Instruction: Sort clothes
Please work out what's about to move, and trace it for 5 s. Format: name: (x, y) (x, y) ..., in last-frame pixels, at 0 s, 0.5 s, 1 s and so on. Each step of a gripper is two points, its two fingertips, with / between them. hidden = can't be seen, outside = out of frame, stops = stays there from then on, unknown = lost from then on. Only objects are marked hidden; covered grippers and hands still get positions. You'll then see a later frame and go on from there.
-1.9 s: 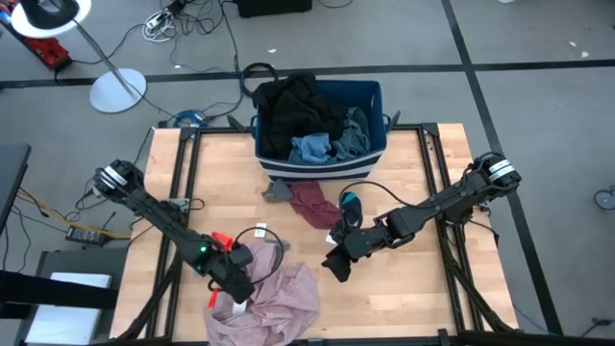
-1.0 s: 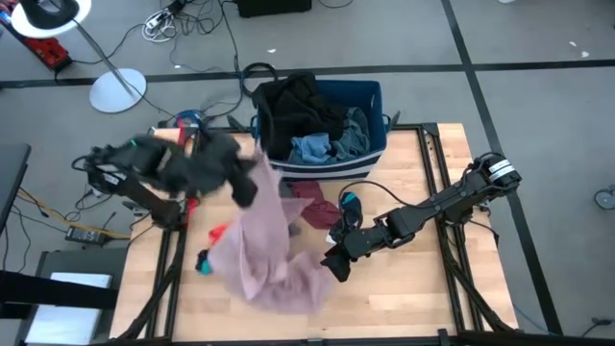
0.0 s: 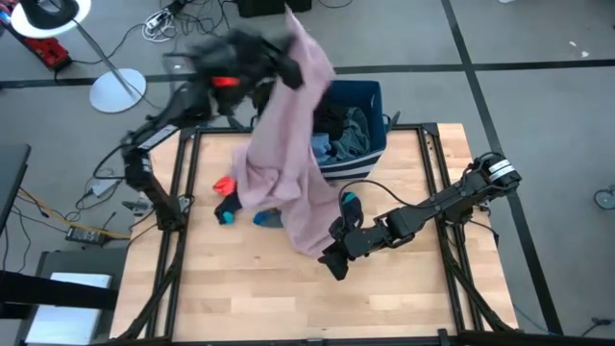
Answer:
pink shirt: (288, 157) (289, 171) (290, 185) (292, 187) (293, 185) (293, 185) (293, 185) (293, 185) (294, 185) (302, 179) (303, 177)
robot's left gripper: (293, 34)/(293, 34) (321, 126)/(321, 126) (316, 140)/(321, 145) (311, 124)/(317, 131) (272, 146)/(278, 156) (262, 211)/(267, 219) (250, 227)/(256, 233) (248, 224)/(253, 230) (270, 203)/(270, 203) (296, 166)/(296, 166) (299, 116)/(299, 116)
robot's right gripper: (319, 261)/(323, 253) (320, 264)/(325, 257) (323, 267)/(327, 259) (321, 264)/(325, 256) (319, 259)/(324, 251) (320, 260)/(326, 254) (323, 267)/(329, 261) (323, 267)/(329, 261) (326, 272)/(331, 267) stops

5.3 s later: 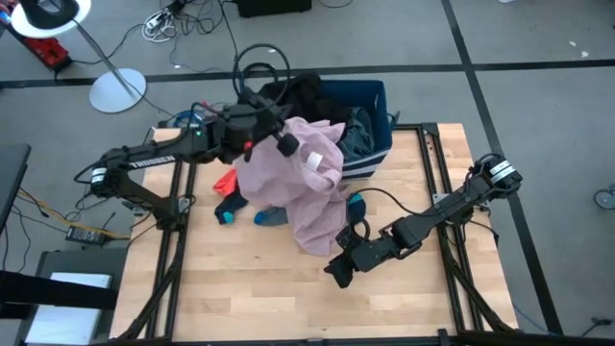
pink shirt: (298, 179) (300, 185) (300, 186) (301, 186) (303, 186) (312, 184) (313, 182) (315, 173) (317, 164) (318, 158) (319, 165)
navy and teal rolled sock: (356, 209) (356, 209) (356, 209) (356, 209) (356, 209) (363, 206) (368, 202) stops
gray sock with blue toe: (274, 216) (274, 216) hidden hidden hidden (283, 218) (292, 226) stops
robot's left gripper: (290, 105)/(290, 105) (260, 126)/(260, 126) (249, 179)/(250, 180) (249, 210)/(255, 219) (268, 202)/(274, 212) (292, 205)/(294, 210) (306, 204)/(306, 204) (309, 117)/(309, 117) (310, 21)/(310, 21) (330, 99)/(330, 99) (329, 136)/(329, 137)

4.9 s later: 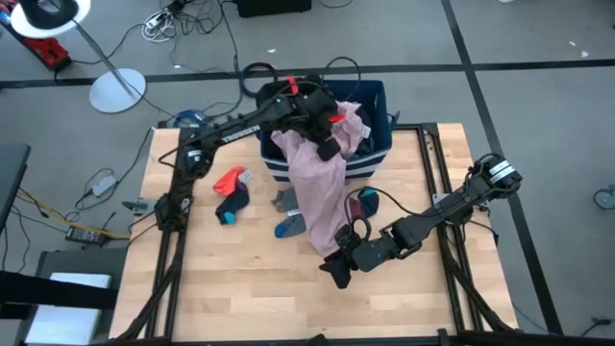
pink shirt: (319, 165) (320, 163) (320, 161) (320, 159) (320, 158) (320, 158) (318, 157) (317, 154) (317, 153) (323, 152) (329, 146)
maroon garment: (335, 206) (335, 206) (335, 206) (335, 206) (335, 206) (335, 206) hidden hidden hidden (320, 205) (320, 205)
robot's left gripper: (328, 136)/(328, 136) (333, 127)/(335, 130) (329, 122)/(333, 128) (299, 178)/(300, 188) (281, 229)/(281, 238) (251, 228)/(251, 236) (253, 226)/(253, 234) (254, 223)/(254, 231) (255, 223)/(255, 231) stops
robot's right gripper: (321, 268)/(325, 261) (321, 268)/(325, 261) (321, 268)/(326, 261) (322, 260)/(327, 254) (325, 259)/(330, 256) (335, 240)/(341, 237) (325, 227)/(340, 216) (312, 233)/(324, 223) (322, 218)/(322, 218) (338, 166)/(338, 166) (352, 62)/(352, 62)

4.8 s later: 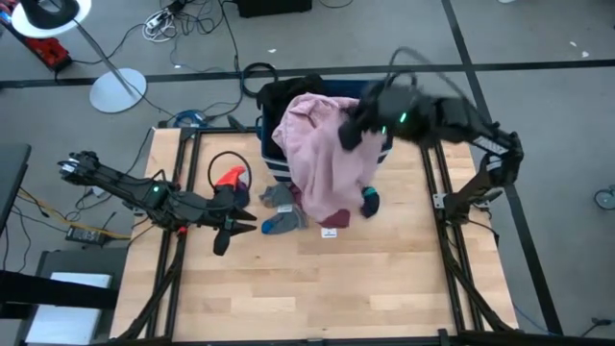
pink shirt: (328, 151) (331, 139) (333, 136) (336, 138) (338, 138) (339, 136) stops
robot's right gripper: (343, 108)/(343, 108) (367, 26)/(367, 26) (336, 99)/(336, 99) (342, 136)/(342, 136) (340, 135)/(342, 134) (350, 113)/(361, 108) (343, 111)/(345, 109) (315, 135)/(315, 135) (326, 149)/(326, 149) (327, 129)/(327, 129) (346, 111)/(346, 111)

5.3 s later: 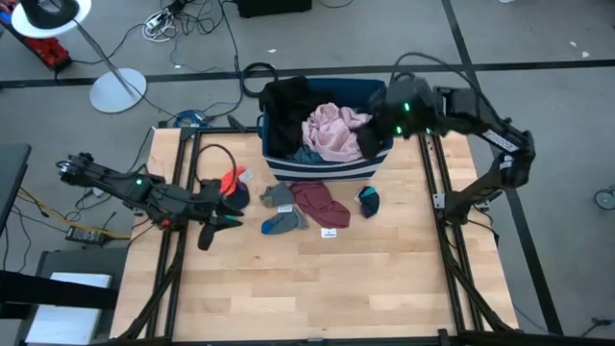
maroon garment: (320, 205) (320, 205) (320, 205) (320, 205) (322, 210) (329, 208) (340, 191) (342, 136) (341, 92) (332, 107) (329, 115)
robot's left gripper: (244, 215)/(244, 224) (232, 208)/(231, 217) (231, 202)/(231, 210) (231, 205)/(230, 213) (230, 207)/(229, 215) (232, 205)/(230, 213) (233, 203)/(231, 211) (233, 201)/(231, 210) stops
robot's right gripper: (353, 131)/(353, 131) (336, 190)/(338, 188) (327, 209)/(337, 198) (314, 211)/(326, 197) (316, 217)/(324, 208) (334, 215)/(335, 214) (346, 194)/(347, 193) (349, 132)/(349, 131) (348, 89)/(349, 89) (330, 121)/(331, 120) (328, 134)/(330, 133)

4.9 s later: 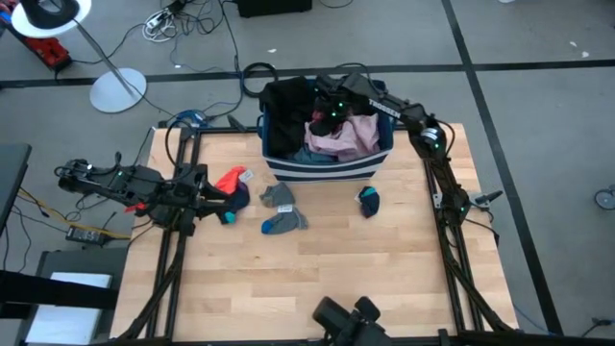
navy and teal rolled sock: (368, 202) (368, 202) (368, 202) (368, 202) (368, 202) (368, 202) hidden hidden (366, 132) (350, 111) hidden
robot's right gripper: (328, 136)/(329, 135) (331, 119)/(339, 115) (360, 115)/(373, 109) (377, 159)/(390, 152) (375, 197)/(389, 192) (368, 200)/(380, 196) (362, 208)/(367, 206) (367, 214)/(367, 213) (364, 170)/(365, 169) (353, 108)/(354, 107) (324, 120)/(327, 119)

